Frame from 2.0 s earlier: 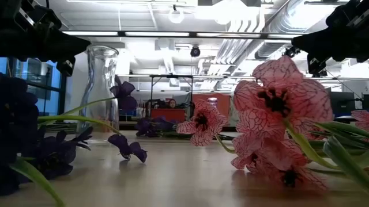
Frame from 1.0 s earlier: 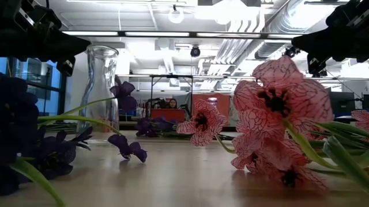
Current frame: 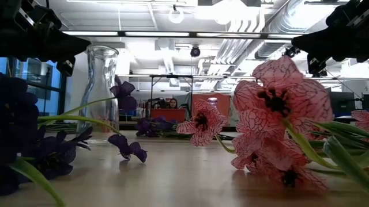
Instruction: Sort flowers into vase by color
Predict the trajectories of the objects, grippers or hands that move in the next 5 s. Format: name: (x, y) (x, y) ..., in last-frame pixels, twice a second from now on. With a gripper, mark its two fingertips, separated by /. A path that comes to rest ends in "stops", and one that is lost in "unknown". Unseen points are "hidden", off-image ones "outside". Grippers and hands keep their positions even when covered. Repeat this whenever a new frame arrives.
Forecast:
pink flower sprig: (308, 132) (308, 132) (308, 132) (308, 132) (308, 132) (308, 132) (308, 132) (308, 132) (307, 130) (254, 67) (219, 18)
robot's right gripper: (292, 43)/(292, 43) (292, 43)/(292, 43) (292, 43)/(292, 43) (297, 6)/(297, 6) (256, 20)/(256, 20) (265, 80)/(277, 87) (280, 113)/(300, 120) (278, 123)/(291, 128) (281, 119)/(282, 119) (266, 70)/(266, 70) (230, 46)/(230, 46)

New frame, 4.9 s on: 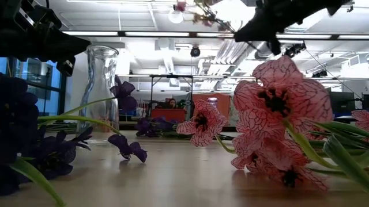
pink flower sprig: (212, 17) (240, 21) (208, 38) (206, 30) (208, 10) (211, 4) (212, 2) (212, 1) (211, 1) (210, 1) (182, 5)
robot's left gripper: (90, 46)/(90, 46) (90, 46)/(90, 46) (90, 46)/(90, 46) (90, 46)/(90, 46) (88, 7)/(88, 7) (121, 18)/(121, 14) (183, 6)/outside (209, 4)/outside outside outside (202, 19)/(202, 19)
robot's right gripper: (234, 40)/(235, 40) (231, 57)/(231, 57) (204, 67)/(204, 67) (205, 63)/(205, 63) (213, 40)/(213, 40) (210, 27)/(210, 27) (207, 11)/(207, 11) (207, 8)/(206, 8) (207, 7)/(207, 8) (209, 8)/(208, 15) (229, 3)/(229, 21)

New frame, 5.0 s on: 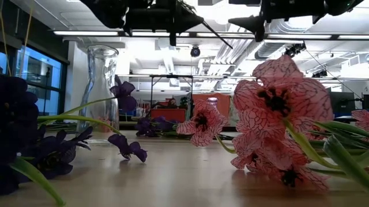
pink flower sprig: (182, 5) (193, 16) (204, 28) (204, 40) (198, 53) (193, 62) stops
pink flower sprig: (86, 127) (86, 127) (86, 127) (86, 127) (86, 127) (86, 127) (86, 127) (86, 127) (86, 127) (86, 127) (108, 107)
robot's left gripper: (202, 19)/(202, 19) (206, 39)/(206, 39) (209, 56)/(209, 56) (208, 67)/(208, 67) (206, 72)/(209, 70) (192, 73)/(197, 68) (142, 68)/(148, 63) (75, 110)/(85, 112) (67, 120)/(77, 123) (70, 128)/(78, 130) (96, 118)/(97, 118)
robot's right gripper: (229, 3)/(229, 21) (231, 9)/(231, 26) (234, 5)/(234, 21) (235, 4)/(235, 20) (234, 5)/(236, 21) (234, 4)/(236, 19) (235, 2)/(236, 17) (234, 4)/(237, 19) (234, 5)/(237, 20) (234, 6)/(237, 21) (234, 7)/(236, 23)

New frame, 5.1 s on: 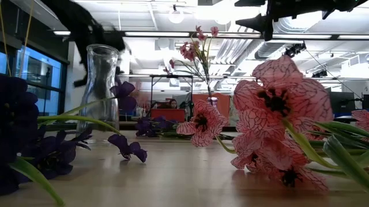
pink flower sprig: (112, 103) (151, 2) (201, 3) (203, 12) (205, 20) (207, 28) (211, 35) (212, 41) (212, 46) stops
robot's left gripper: (110, 103)/(110, 103) outside outside (211, 15)/(211, 15) (211, 25)/(211, 25) (211, 33)/(211, 33) (211, 41)/(212, 41) (209, 55)/(214, 51) (189, 59)/(194, 55) (160, 54)/(165, 44) (153, 54)/(160, 37)
robot's right gripper: (234, 7)/(236, 23) (234, 2)/(236, 18) outside/(236, 15) outside/(236, 13) outside/(236, 13) outside/(236, 13) outside/(236, 13) outside/(236, 13) outside/(238, 9) outside/(252, 20) outside

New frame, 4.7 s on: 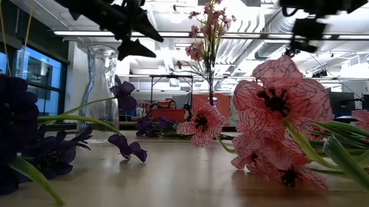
pink flower sprig: (294, 132) (294, 132) (296, 132) (326, 137) (314, 112) (262, 36) (277, 6) (273, 12) (246, 24) (233, 38) (221, 42)
robot's left gripper: (156, 55)/(162, 41) (150, 50)/(155, 33) (135, 28)/(136, 10) (132, 30)/(134, 13) (134, 28)/(138, 12) outside outside outside outside outside outside
robot's right gripper: outside/(294, 25) outside outside outside outside (295, 56)/(294, 56) (276, 11)/(277, 11) (270, 27)/(270, 27) (244, 36)/(244, 36) (232, 45)/(232, 45) (222, 50)/(222, 50)

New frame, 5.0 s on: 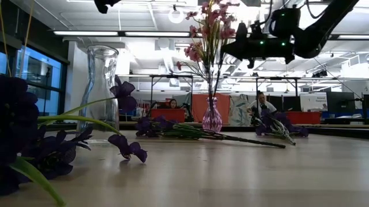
pink flower sprig: (221, 42) (214, 50) (217, 51) (221, 52) (227, 55) (232, 59) stops
robot's left gripper: outside outside outside outside outside outside outside (133, 14)/(140, 2) (131, 25)/(139, 15) (133, 35)/(139, 27) (133, 35)/(140, 26)
robot's right gripper: (222, 50)/(222, 50) (214, 54)/(214, 54) (215, 57)/(215, 57) (217, 52)/(220, 56) (229, 51)/(232, 57) (239, 46)/(243, 52) (254, 46)/(258, 52) (287, 58)/(288, 72) (284, 106)/(302, 112) (281, 133)/(303, 136) (267, 127)/(288, 130)

